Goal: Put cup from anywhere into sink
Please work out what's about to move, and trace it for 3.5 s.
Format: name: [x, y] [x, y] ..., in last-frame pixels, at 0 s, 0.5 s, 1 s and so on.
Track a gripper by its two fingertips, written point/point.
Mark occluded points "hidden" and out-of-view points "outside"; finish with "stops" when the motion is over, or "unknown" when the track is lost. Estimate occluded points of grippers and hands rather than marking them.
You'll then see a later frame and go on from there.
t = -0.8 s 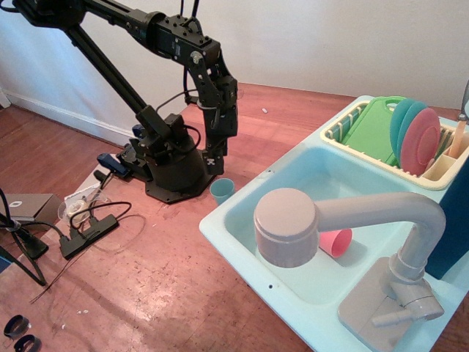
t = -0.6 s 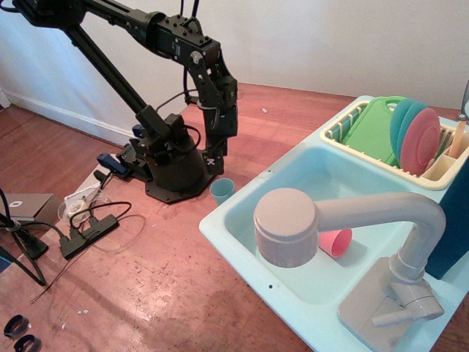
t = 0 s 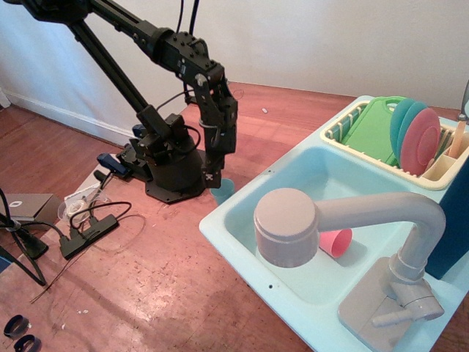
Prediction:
teal plastic cup: [223, 192] [222, 195] [228, 195] [227, 196] [226, 149] [257, 155] [288, 160] [313, 165]
black robot gripper: [213, 187]/[219, 169] [211, 201]/[218, 183] [210, 203]/[215, 188] [210, 199]/[212, 193] [207, 148]/[208, 144] [237, 153]/[238, 148] [267, 158]/[269, 152] [291, 161]/[293, 155]

